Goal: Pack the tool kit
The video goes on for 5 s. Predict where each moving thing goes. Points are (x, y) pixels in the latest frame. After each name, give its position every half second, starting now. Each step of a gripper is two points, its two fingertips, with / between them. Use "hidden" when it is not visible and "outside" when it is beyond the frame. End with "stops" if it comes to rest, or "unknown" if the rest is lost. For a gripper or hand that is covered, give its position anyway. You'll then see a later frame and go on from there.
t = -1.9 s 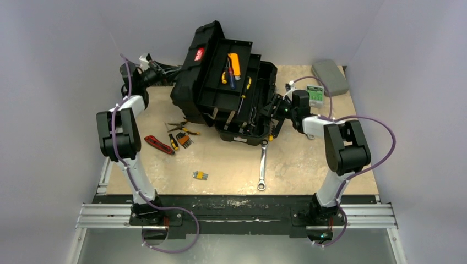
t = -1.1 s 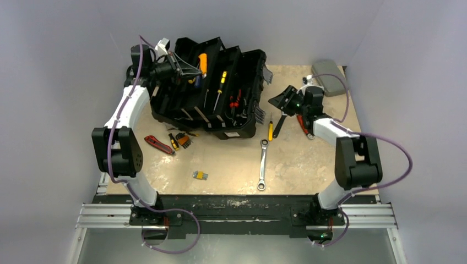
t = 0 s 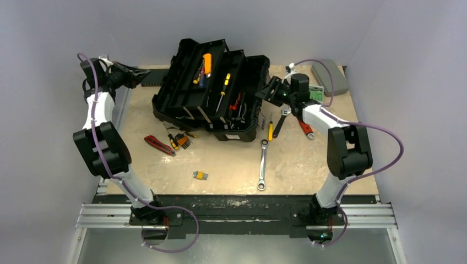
black plastic toolbox: (212, 91) (213, 92) (214, 92) (215, 93) (219, 90) (228, 88) (238, 90) (245, 95) stops
robot's left gripper: (149, 71)/(149, 70) (149, 84)/(149, 83) (162, 98)/(162, 97) (172, 99)/(172, 98) (177, 86)/(177, 85) (189, 71)/(189, 71) (212, 77)/(213, 77) (232, 82)/(233, 81) (205, 86)/(223, 84) (211, 96)/(229, 93) (222, 103)/(238, 100)
robot's right gripper: (257, 94)/(264, 98) (254, 98)/(261, 101) (255, 99)/(262, 102) (255, 99)/(261, 102) (258, 104)/(264, 108) (259, 104)/(265, 108) (268, 92)/(276, 97) (283, 91)/(291, 97) (281, 90)/(289, 96) (273, 99)/(280, 104) (270, 99)/(277, 104)

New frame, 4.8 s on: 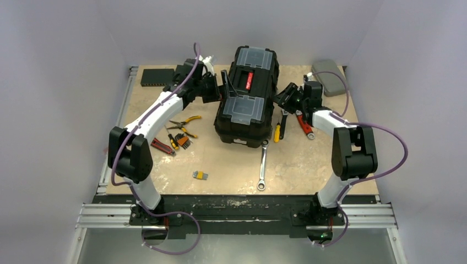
black plastic toolbox: (247, 96) (239, 97) (229, 101) (227, 102) (227, 102) (227, 102) (228, 104) stops
robot's left gripper: (221, 98)/(238, 95) (215, 105)/(232, 102) (198, 107)/(218, 104) (192, 96)/(215, 96) (212, 104)/(235, 114) (217, 109)/(238, 122) (218, 114)/(237, 127) (219, 104)/(239, 118) (221, 79)/(243, 91) (227, 73)/(248, 84) (228, 77)/(248, 88)
robot's right gripper: (272, 99)/(278, 104) (263, 100)/(269, 104) (250, 109)/(257, 112) (259, 124)/(264, 125) (252, 127)/(252, 127) (246, 132)/(246, 133) (247, 137)/(248, 137) (270, 126)/(272, 127) (267, 103)/(267, 103) (263, 90)/(263, 90) (257, 89)/(257, 89)

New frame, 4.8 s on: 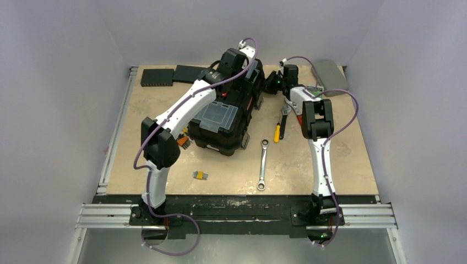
black plastic toolbox: (227, 104) (223, 111) (220, 117) (216, 120) (212, 123) stops
robot's left gripper: (228, 77)/(247, 87) (222, 90)/(243, 97) (216, 101)/(237, 108) (217, 96)/(238, 105) (221, 91)/(242, 99) (223, 90)/(242, 103) (234, 95)/(250, 112) (250, 103)/(260, 113) (251, 112)/(258, 118) (252, 114)/(257, 118) (253, 116)/(254, 117)
robot's right gripper: (257, 88)/(257, 89) (256, 98)/(257, 99) (255, 110)/(255, 110) (254, 118)/(254, 118) stops

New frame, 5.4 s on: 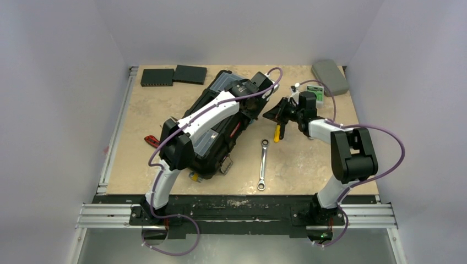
robot's left gripper: (253, 116)/(254, 117) (253, 116)/(254, 116) (256, 116)/(257, 117) (255, 111)/(256, 112) (243, 97)/(256, 105) (232, 87)/(247, 95) (224, 94)/(239, 102) (201, 93)/(219, 98) (185, 110)/(204, 111) (186, 105)/(206, 106) (183, 104)/(203, 104)
robot's right gripper: (263, 115)/(264, 115) (267, 123)/(267, 124) (255, 122)/(256, 123) (255, 118)/(255, 118) (255, 116)/(256, 116) (256, 112)/(256, 113) (256, 108)/(256, 108) (253, 104)/(254, 104) (251, 105)/(260, 110) (244, 104)/(255, 113) (244, 103)/(253, 111)

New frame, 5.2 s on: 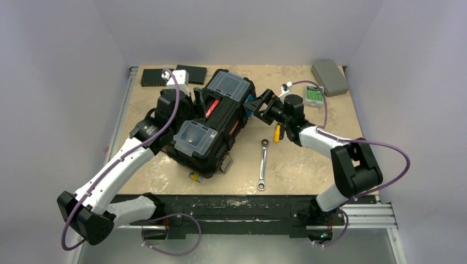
robot's left gripper: (183, 103)/(203, 103) (186, 103)/(205, 102) (185, 100)/(204, 99) (183, 97)/(202, 96) (181, 91)/(199, 87) (184, 91)/(201, 88) (185, 91)/(202, 88) (188, 94)/(204, 91) (185, 90)/(205, 87) (198, 93)/(215, 90) (202, 91)/(217, 89)
robot's right gripper: (244, 104)/(254, 113) (247, 105)/(257, 115) (248, 106)/(257, 115) (248, 107)/(256, 116) (247, 108)/(257, 118) (248, 108)/(259, 117) (249, 109)/(258, 116) (251, 108)/(258, 114) (265, 116)/(265, 116) (264, 119)/(265, 120) (257, 123)/(258, 123)

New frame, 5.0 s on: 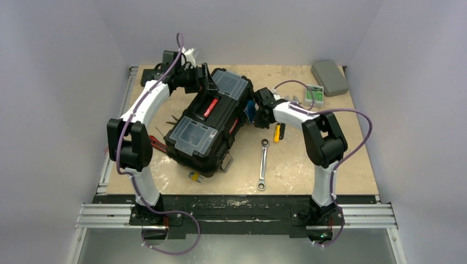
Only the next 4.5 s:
robot's right gripper: (256, 125)/(257, 126) (253, 124)/(254, 125) (247, 118)/(248, 118) (245, 115)/(246, 116) (243, 114)/(244, 115) (246, 119)/(247, 119) (259, 102)/(260, 103) (259, 112)/(261, 113) (254, 115)/(255, 115) (254, 116)/(255, 117)

